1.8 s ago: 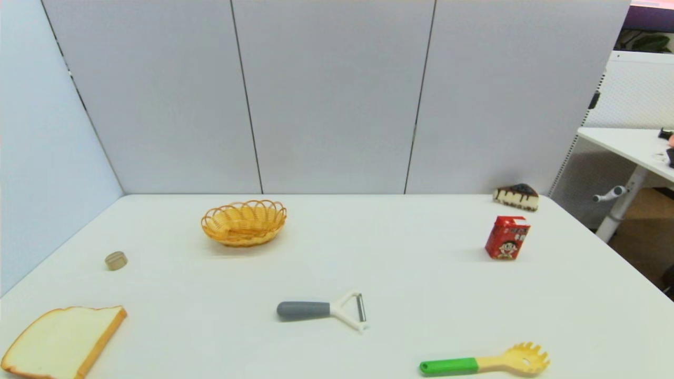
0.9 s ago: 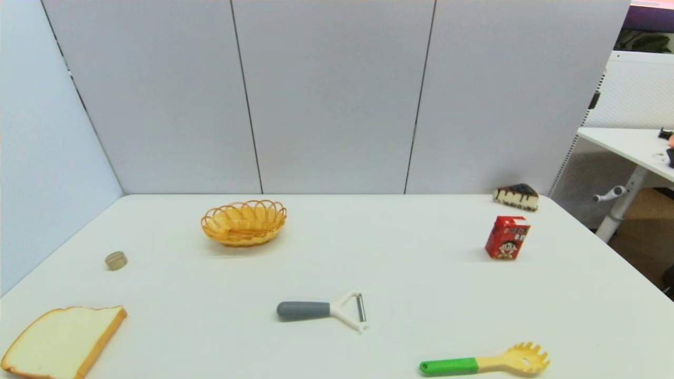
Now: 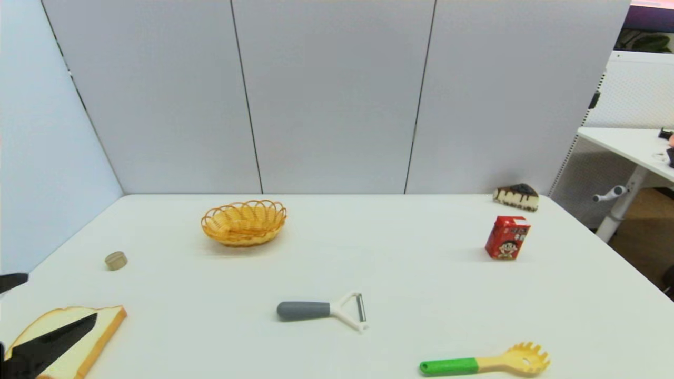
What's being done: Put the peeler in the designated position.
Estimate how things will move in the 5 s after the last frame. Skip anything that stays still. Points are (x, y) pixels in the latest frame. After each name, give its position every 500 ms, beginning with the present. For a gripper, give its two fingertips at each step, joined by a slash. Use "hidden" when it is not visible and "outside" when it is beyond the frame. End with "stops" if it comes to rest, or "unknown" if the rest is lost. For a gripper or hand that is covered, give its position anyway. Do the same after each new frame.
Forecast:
peeler with gray handle: (322, 312) (322, 312) (322, 312) (322, 312) (322, 312) (322, 312) (322, 312) (322, 310) (320, 299) (321, 260) (322, 221)
robot's left gripper: (20, 282)/(89, 324) (213, 223)/(228, 275) (316, 253)/(322, 307) (320, 278)/(326, 333) (312, 284)/(319, 339) (312, 281)/(318, 336) (312, 275)/(318, 328) (312, 285)/(317, 324) (315, 306)/(316, 315) (316, 268)/(318, 276) (333, 191)/(338, 195)

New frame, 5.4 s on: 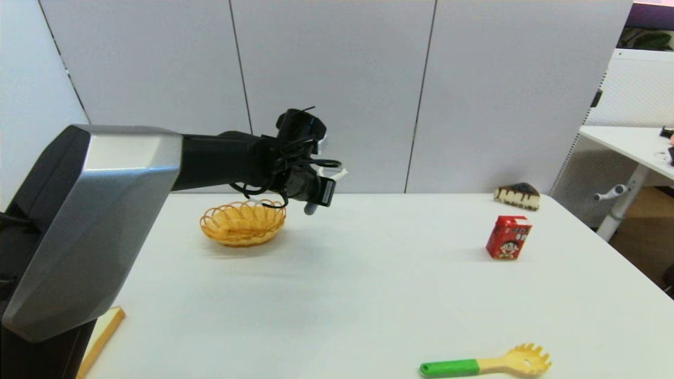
peeler with gray handle: (323, 189) (312, 204) (312, 211) (312, 216) (313, 221) (313, 223) stops
robot's left gripper: (321, 191)/(327, 193) (308, 206)/(314, 207) (308, 211)/(314, 212) (311, 215)/(318, 216) (310, 223)/(317, 223) (310, 224)/(316, 225) (310, 224)/(316, 225) (305, 223)/(320, 226) (297, 221)/(328, 226) (303, 198)/(343, 204) (284, 168)/(344, 183)

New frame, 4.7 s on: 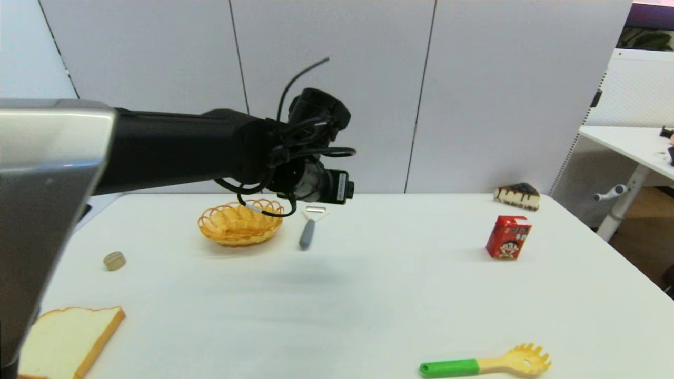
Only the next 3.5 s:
robot's left gripper: (307, 187)/(352, 194) (240, 161)/(304, 188) outside/(65, 269) outside/(23, 353) outside outside stops

